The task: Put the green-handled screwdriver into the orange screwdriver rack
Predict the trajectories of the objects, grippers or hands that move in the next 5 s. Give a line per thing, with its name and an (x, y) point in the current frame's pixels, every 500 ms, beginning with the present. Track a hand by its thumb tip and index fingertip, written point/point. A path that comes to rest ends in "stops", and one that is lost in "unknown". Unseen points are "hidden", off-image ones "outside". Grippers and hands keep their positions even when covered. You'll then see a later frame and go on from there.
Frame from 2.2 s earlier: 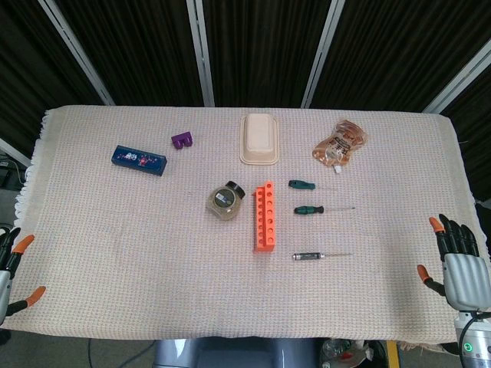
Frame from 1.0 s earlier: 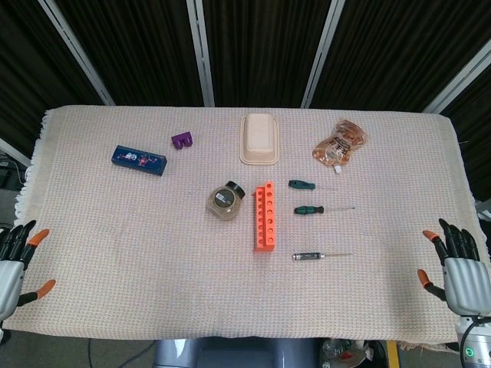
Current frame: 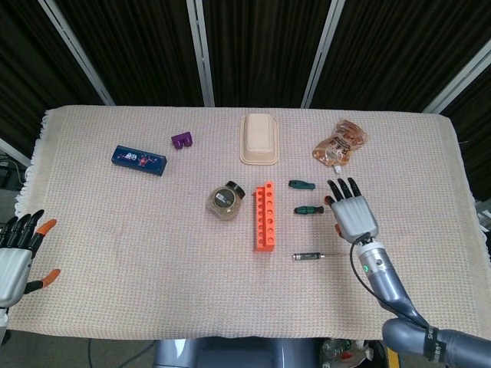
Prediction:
green and black handled screwdriver: (321, 209) (321, 209) (321, 209) (321, 211) (321, 212) (321, 212) (321, 212) (321, 212) (321, 211) (313, 209) (300, 207)
left robot hand: (60, 270)/(56, 220) (59, 268)/(55, 219) (57, 268)/(52, 218) (55, 267)/(50, 218) (54, 267)/(48, 218) (52, 268)/(46, 219) (51, 269)/(45, 220) (50, 270)/(44, 221) (50, 271)/(44, 222) (53, 270)/(48, 220) (60, 271)/(57, 220)
right robot hand: (336, 225)/(326, 199) (318, 215)/(310, 195) (308, 213)/(303, 195) (305, 215)/(302, 199) (303, 217)/(301, 200) (301, 219)/(300, 202) (299, 219)/(298, 203) (298, 218)/(297, 204) (297, 218)/(296, 204) (296, 215)/(297, 201) (295, 211)/(295, 197)

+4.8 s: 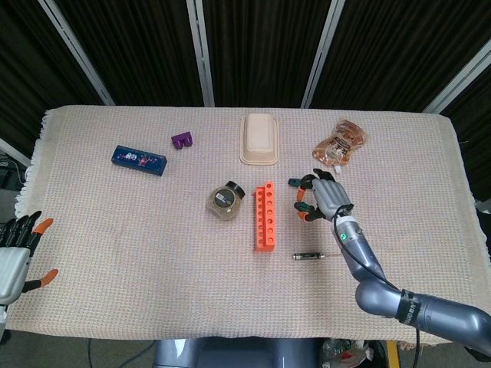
green and black handled screwdriver: (308, 209) (288, 205) (286, 204) (281, 205) (278, 205) (278, 205) (280, 206) (277, 210) (273, 213) (273, 216) (273, 218)
left robot hand: (58, 270)/(53, 219) (64, 272)/(63, 222) (68, 270)/(66, 219) (68, 269)/(67, 219) (67, 269)/(65, 219) (66, 269)/(65, 218) (66, 269)/(64, 218) (65, 270)/(63, 219) stops
right robot hand: (299, 213)/(298, 199) (288, 207)/(291, 192) (286, 205)/(289, 190) (282, 205)/(284, 191) (278, 205)/(280, 191) (280, 204)/(281, 190) (281, 206)/(283, 192) (277, 212)/(278, 197) (272, 215)/(273, 202) (271, 218)/(273, 205) (272, 221)/(273, 207)

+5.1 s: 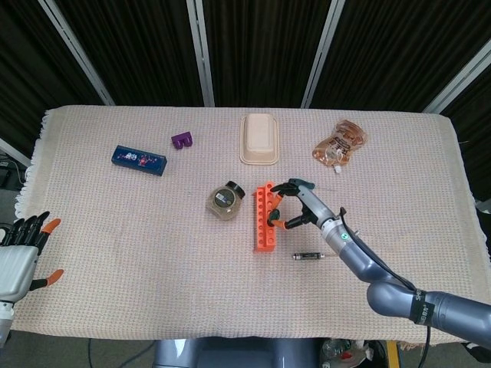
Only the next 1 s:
right robot hand: (272, 222)/(273, 208) (271, 225)/(269, 200) (285, 213)/(282, 182)

